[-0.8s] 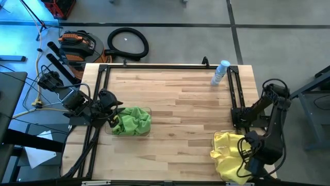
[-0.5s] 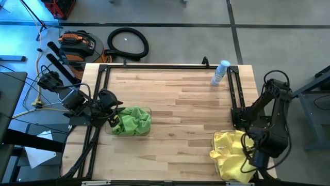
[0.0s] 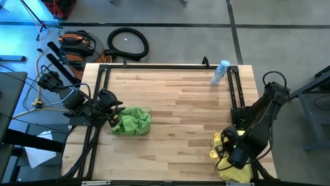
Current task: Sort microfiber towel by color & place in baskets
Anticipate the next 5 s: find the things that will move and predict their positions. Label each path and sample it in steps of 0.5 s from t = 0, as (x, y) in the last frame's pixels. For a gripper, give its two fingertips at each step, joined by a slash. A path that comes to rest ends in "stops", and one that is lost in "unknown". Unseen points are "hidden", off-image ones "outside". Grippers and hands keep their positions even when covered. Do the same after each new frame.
robot's right gripper: (228, 148)/(228, 148) (231, 156)/(231, 156) (224, 159)/(224, 159) (223, 160)/(225, 159) (225, 164)/(230, 161) (237, 160)/(240, 155) (237, 159)/(238, 153) (236, 158)/(237, 153) (238, 160)/(239, 154) (221, 148)/(221, 148) (189, 135)/(189, 135)

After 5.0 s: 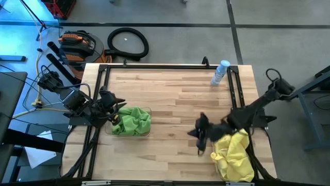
robot's left gripper: (125, 101)/(126, 103) (125, 102)/(125, 102) (124, 102)/(124, 102) (130, 106)/(130, 106) stops
robot's right gripper: (189, 135)/(189, 135) (187, 106)/(187, 106) (189, 93)/(189, 93) (190, 90)/(190, 90) (190, 96)/(190, 96) (194, 102)/(194, 102) (204, 103)/(204, 103) (207, 108)/(207, 108) stops

